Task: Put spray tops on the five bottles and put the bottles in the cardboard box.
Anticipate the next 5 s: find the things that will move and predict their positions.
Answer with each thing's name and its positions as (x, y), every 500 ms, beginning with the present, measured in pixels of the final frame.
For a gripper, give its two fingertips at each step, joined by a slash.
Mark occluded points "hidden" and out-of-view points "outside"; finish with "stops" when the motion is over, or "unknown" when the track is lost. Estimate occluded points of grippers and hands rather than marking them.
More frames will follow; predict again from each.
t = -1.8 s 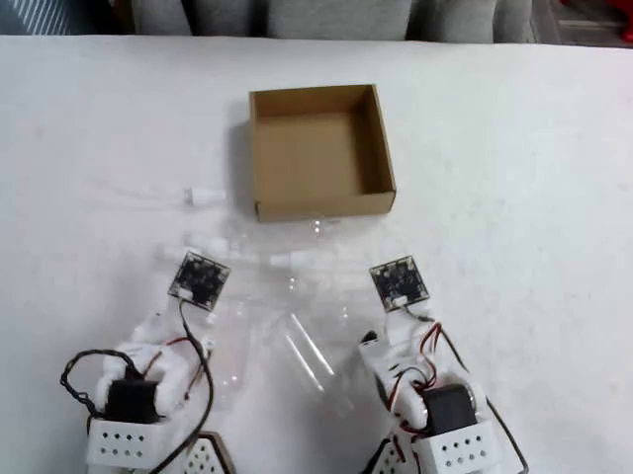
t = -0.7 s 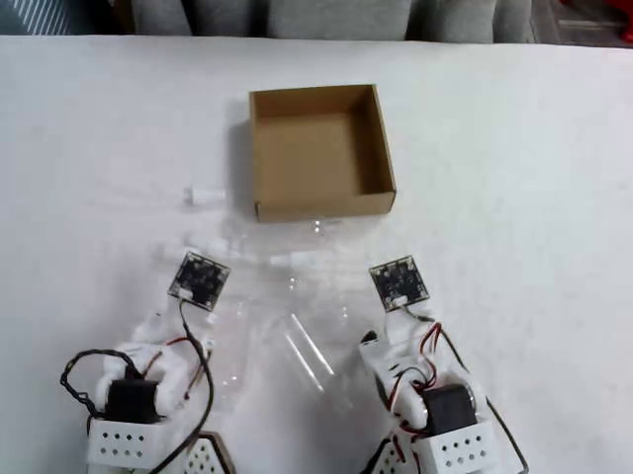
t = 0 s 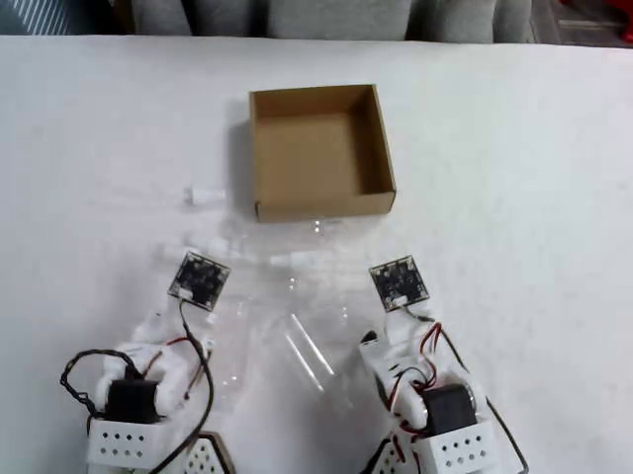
left gripper: (184, 334)/(192, 337) (181, 331)/(189, 334) (178, 308)/(187, 312) (175, 286)/(185, 289) (202, 286)/(209, 303) (246, 288)/(249, 325) (266, 268)/(268, 310) (277, 265)/(279, 308) (275, 257)/(278, 299) (276, 260)/(278, 304) (276, 262)/(279, 308)
right gripper: (368, 335)/(375, 333) (368, 335)/(375, 333) (375, 333)/(381, 331) (381, 331)/(388, 329) (418, 324)/(425, 323) (463, 316)/(471, 317) (461, 316)/(470, 317) stops

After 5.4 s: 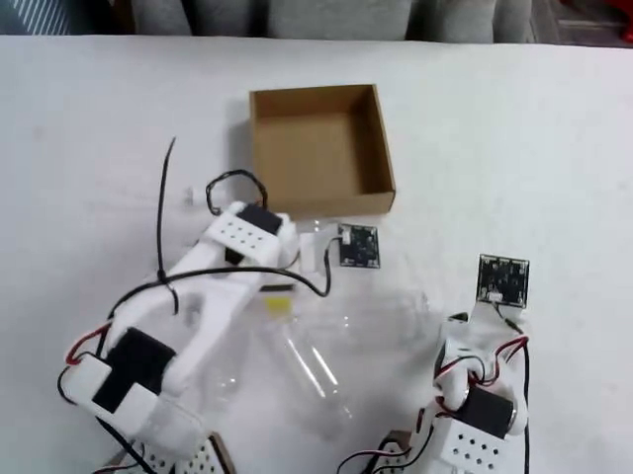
clear plastic bottle: (269, 284) (272, 285) (282, 288) (266, 262) (171, 271) (117, 275) (105, 271) (105, 270) (111, 271) (115, 270) (117, 270)
left gripper: (277, 264)/(279, 312) (282, 267)/(283, 305) (295, 272)/(294, 314) (275, 240)/(290, 276) (161, 247)/(202, 254) (92, 258)/(136, 249) (76, 255)/(119, 244) (78, 254)/(121, 244) (83, 253)/(126, 246) (90, 253)/(134, 247) (93, 254)/(138, 249)
right gripper: (456, 314)/(465, 314) (456, 314)/(465, 314) (455, 314)/(464, 314) (451, 313)/(460, 312) (451, 312)/(460, 311) (430, 311)/(439, 310) (379, 285)/(387, 281) (315, 291)/(314, 274) (296, 282)/(293, 253) (295, 274)/(292, 245) (292, 269)/(291, 247)

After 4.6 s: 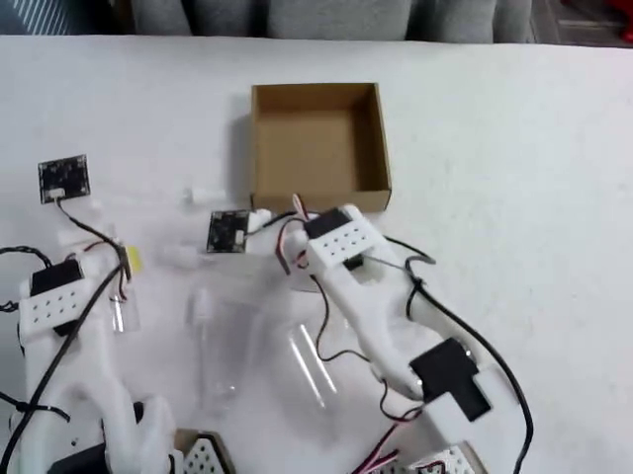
clear plastic bottle: (116, 270) (118, 271) (123, 261) (175, 237) (270, 235) (315, 259) (312, 266) (311, 269) (311, 269) (310, 272) (309, 275)
white spray top with tube: hidden hidden hidden hidden hidden (400, 114) (407, 129) (388, 132) (376, 143) (373, 147) (370, 147)
left gripper: (91, 253)/(136, 248) (94, 254)/(139, 250) (101, 245)/(147, 240) (157, 213)/(206, 216) (258, 206)/(308, 223) (310, 232)/(354, 257) (307, 240)/(349, 265) (306, 244)/(347, 269) (306, 244)/(346, 268) (305, 248)/(343, 274) (305, 249)/(342, 276)
right gripper: (295, 273)/(292, 244) (292, 268)/(291, 248) (339, 237)/(346, 223) (396, 214)/(411, 205) (424, 164)/(451, 164) (389, 82)/(425, 96) (394, 103)/(434, 112) (373, 107)/(413, 112) (358, 122)/(398, 123) (355, 127)/(395, 128) (352, 125)/(392, 126)

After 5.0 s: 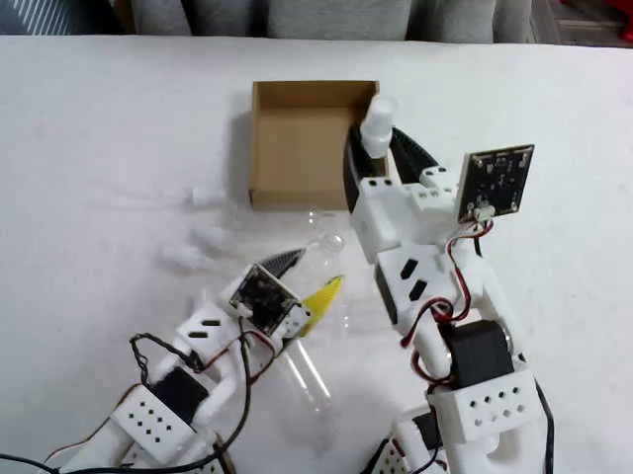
clear plastic bottle: (309, 275) (309, 275) (309, 275) (309, 275) (309, 275) (309, 275) (309, 275) (309, 275) (309, 275) (304, 262) (297, 241)
white spray top with tube: (370, 147) (365, 157) (359, 168) (352, 184) (341, 209) (336, 224) (335, 231) (336, 230) (333, 234) (322, 219) (305, 193)
left gripper: (305, 249)/(342, 276) (305, 249)/(342, 276) (305, 249)/(342, 276) (305, 249)/(342, 276) (305, 248)/(342, 276) (305, 248)/(342, 276) (305, 248)/(342, 275) (305, 248)/(343, 275) (305, 249)/(343, 275) (293, 235)/(336, 257) (277, 212)/(326, 228)
right gripper: (352, 125)/(392, 126) (347, 137)/(386, 139) (342, 148)/(380, 151) (335, 166)/(372, 169) (325, 192)/(359, 195) (326, 212)/(362, 210) (340, 217)/(375, 209) (382, 174)/(391, 173) (352, 189)/(360, 189) (380, 188)/(387, 188) (395, 188)/(403, 189)

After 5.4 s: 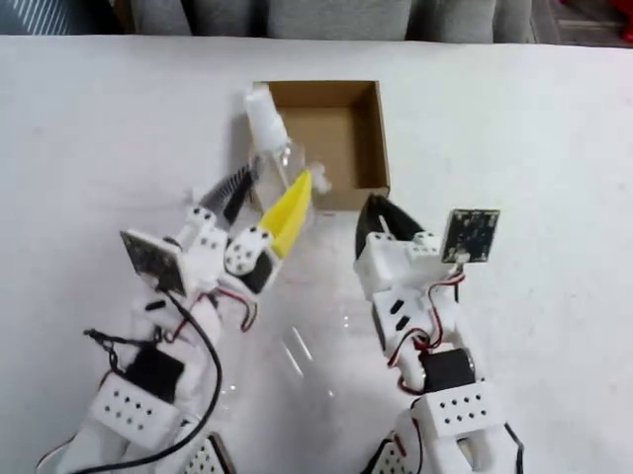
clear plastic bottle: (286, 192) (316, 158) (316, 156) (316, 162) (313, 160) (305, 150) (298, 137) (291, 118) (284, 99) (280, 102) (277, 95)
white spray top with tube: (272, 134) (315, 103) (312, 99) (313, 104) (308, 107) (296, 103) (287, 94) (281, 78) (276, 61) (272, 66) (268, 59)
left gripper: (251, 165)/(310, 170) (293, 133)/(342, 138) (290, 130)/(341, 136) (290, 136)/(342, 144) (287, 137)/(338, 144) (278, 131)/(328, 135) (271, 121)/(319, 122) (267, 104)/(310, 104) (263, 87)/(302, 86) (259, 91)/(299, 90) (255, 82)/(295, 82)
right gripper: (371, 195)/(379, 195) (324, 215)/(331, 214) (321, 217)/(328, 216) (319, 218)/(327, 216) (319, 221)/(327, 218) (319, 222)/(327, 220) (325, 221)/(333, 219) (340, 216)/(348, 214) (355, 210)/(363, 209) stops

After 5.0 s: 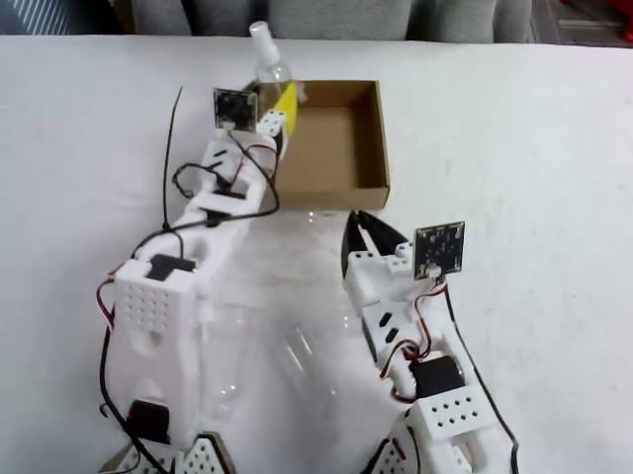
left gripper: (255, 82)/(295, 82) (255, 84)/(295, 84) (254, 84)/(298, 88) (252, 85)/(301, 91) (250, 85)/(305, 95) (244, 90)/(301, 99) (227, 128)/(287, 136) (183, 176)/(248, 177) (161, 235)/(232, 239) (185, 285)/(251, 301) (205, 314)/(267, 338)
right gripper: (352, 211)/(360, 210) (352, 211)/(360, 210) (352, 211)/(360, 210) (352, 211)/(360, 210) (352, 211)/(360, 210) (352, 211)/(360, 210) (352, 211)/(360, 210) (358, 214)/(366, 214) (369, 217)/(377, 217) (371, 220)/(379, 220) (371, 222)/(379, 222)

